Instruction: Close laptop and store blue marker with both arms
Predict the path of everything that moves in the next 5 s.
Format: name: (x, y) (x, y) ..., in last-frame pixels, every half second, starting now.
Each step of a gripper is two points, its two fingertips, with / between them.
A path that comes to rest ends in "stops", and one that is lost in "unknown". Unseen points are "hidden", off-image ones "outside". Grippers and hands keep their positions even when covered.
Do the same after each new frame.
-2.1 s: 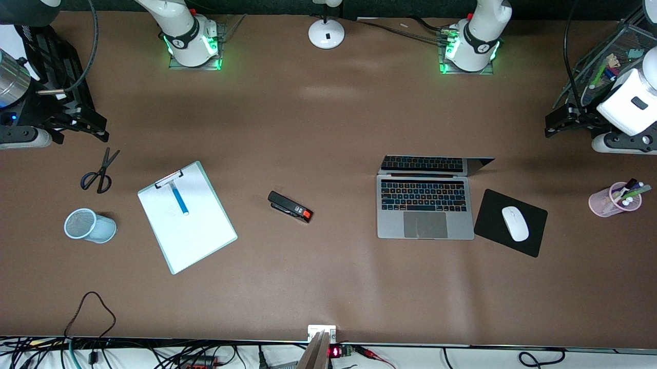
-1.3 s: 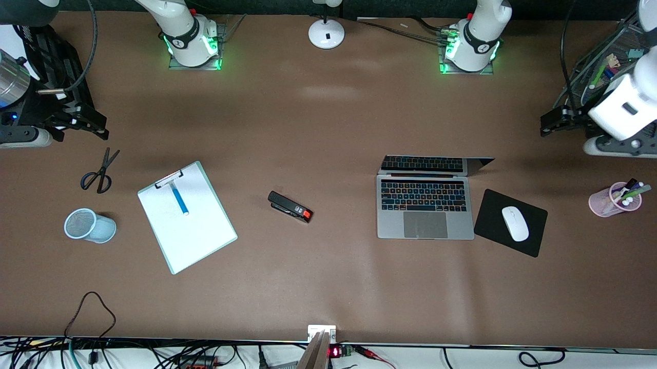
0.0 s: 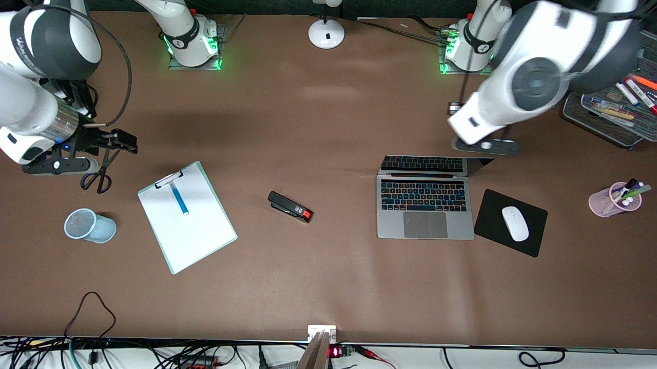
robot's left gripper: (461, 117)/(472, 118) (437, 138)/(437, 138) (436, 157)/(436, 157) (442, 170)/(443, 170) (440, 184)/(440, 184) (438, 195)/(438, 195) (434, 202)/(434, 202) (428, 206)/(428, 206) (423, 213)/(424, 213) (421, 218)/(422, 218) (420, 220)/(420, 220)
robot's right gripper: (99, 153)/(134, 152) (107, 169)/(142, 167) (109, 170)/(143, 168) (117, 174)/(152, 171) (116, 176)/(151, 173) (117, 176)/(152, 173) (130, 184)/(163, 180) (149, 204)/(177, 194) (165, 214)/(186, 204) (171, 216)/(188, 206) (175, 215)/(189, 206)

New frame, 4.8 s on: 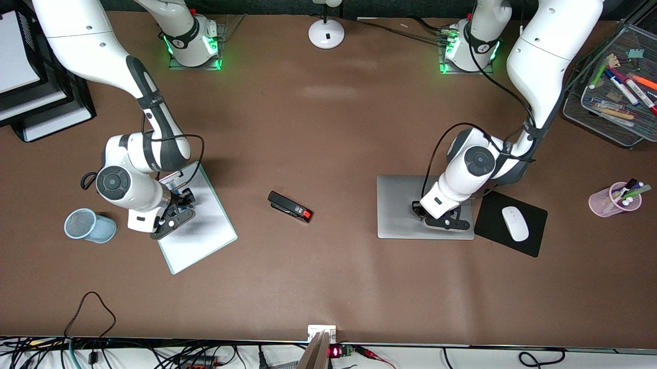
blue marker: (179, 198) (179, 198) (178, 198) (174, 199) (154, 206) (123, 203) (81, 189) (52, 184) (47, 188) (52, 203) (59, 220)
robot's left gripper: (421, 220)/(421, 220) (422, 223)/(423, 223) (445, 207)/(446, 207) (457, 186)/(477, 187) (474, 167)/(512, 164) (507, 161)/(549, 164) (539, 150)/(580, 157) (530, 133)/(570, 136) stops
robot's right gripper: (175, 215)/(189, 206) (175, 214)/(187, 207) (178, 215)/(188, 209) (179, 217)/(184, 214) (161, 221)/(166, 218) (144, 221)/(149, 218) (101, 200)/(106, 196) (56, 188)/(60, 183) (51, 190)/(55, 184) (57, 205)/(60, 200) (62, 222)/(65, 216)

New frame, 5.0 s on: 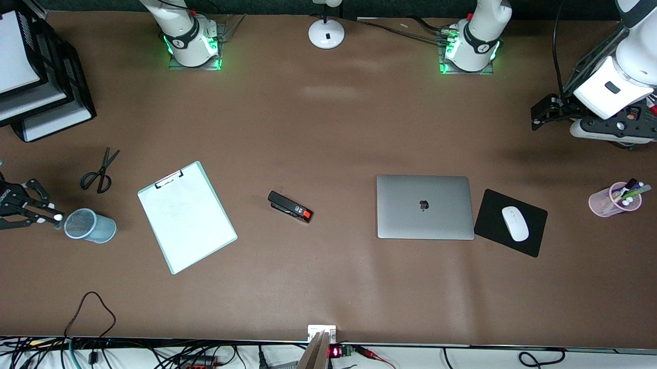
blue marker: (59, 220) (74, 223) (79, 223) (90, 225) stops
robot's right gripper: (62, 222)/(65, 216) (77, 224)/(80, 219) (82, 224)/(85, 219) (74, 227)/(83, 212) (60, 229)/(77, 200) (35, 219)/(55, 189) (17, 208)/(43, 179) (19, 191)/(49, 166) (33, 177)/(66, 156) (40, 161)/(75, 146) (43, 154)/(81, 142)

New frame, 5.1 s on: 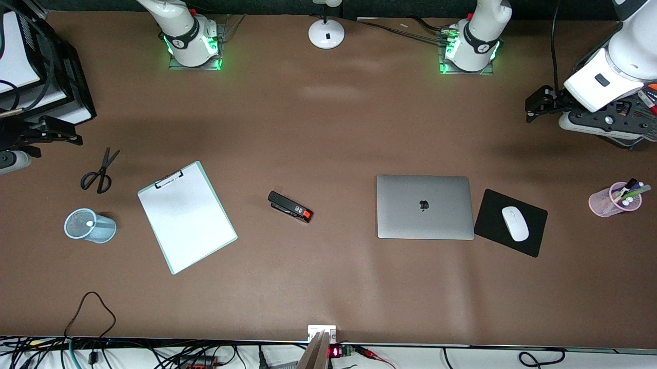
robot's right gripper: (42, 153)/(80, 142) (40, 148)/(78, 142) (46, 146)/(87, 142) (17, 127)/(63, 124) (26, 127)/(70, 124) (30, 124)/(73, 123) (37, 126)/(79, 124) (43, 126)/(86, 124) stops

